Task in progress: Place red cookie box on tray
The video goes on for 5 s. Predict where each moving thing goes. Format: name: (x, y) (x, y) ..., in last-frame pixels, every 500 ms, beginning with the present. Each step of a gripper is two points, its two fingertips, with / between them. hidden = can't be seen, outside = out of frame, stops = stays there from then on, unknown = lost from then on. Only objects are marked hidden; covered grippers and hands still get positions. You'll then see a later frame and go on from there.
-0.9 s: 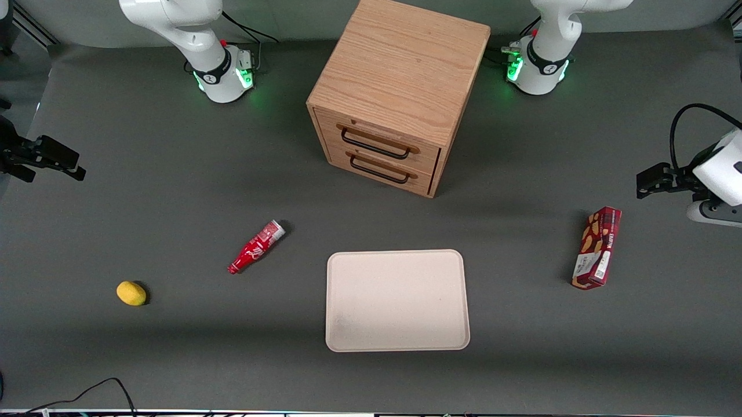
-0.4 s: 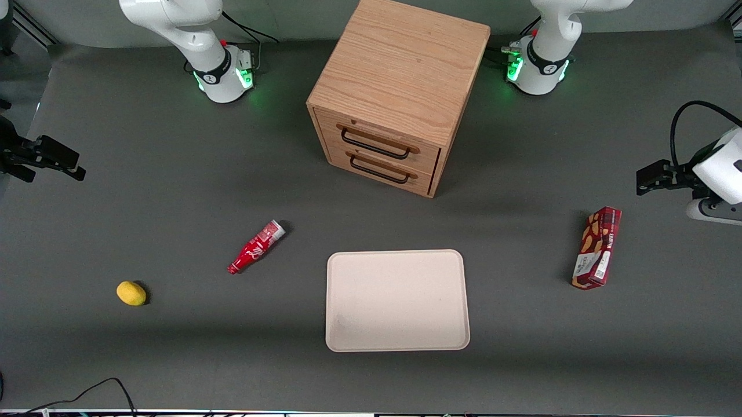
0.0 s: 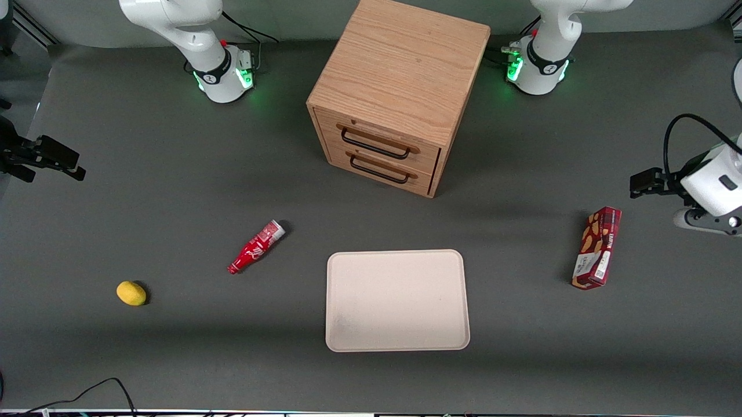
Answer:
red cookie box: (596, 248) (596, 248) (596, 248) (596, 248) (596, 248) (601, 241) (608, 232) (624, 215) (614, 195) (500, 231) (443, 271)
gripper: (633, 195)/(682, 201) (637, 214)/(683, 223) (611, 231)/(651, 240) (591, 245)/(627, 253) (587, 251)/(614, 257) (597, 255)/(600, 255) (597, 255)/(600, 255) (625, 223)/(628, 224) (621, 204)/(624, 205) (497, 243)/(500, 243) (439, 282)/(442, 282)

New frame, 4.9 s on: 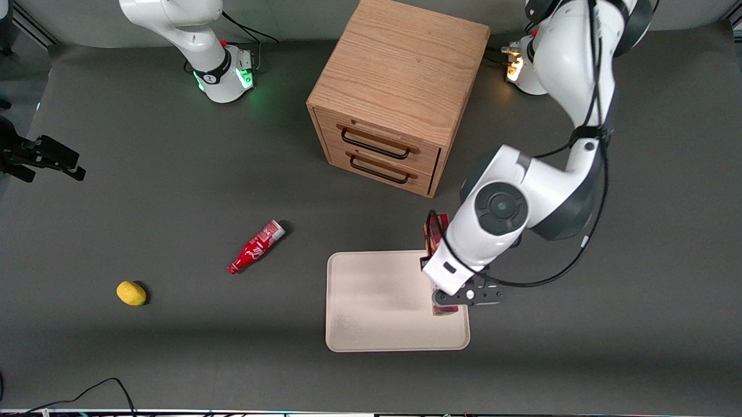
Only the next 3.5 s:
red cookie box: (442, 264) (447, 292) (449, 299) stops
gripper: (442, 274)/(445, 274) (447, 300)/(450, 300) (450, 308)/(452, 308) (440, 310)/(461, 308) (434, 310)/(468, 307) (451, 288)/(489, 287) (522, 246)/(568, 249) (597, 190)/(648, 193)

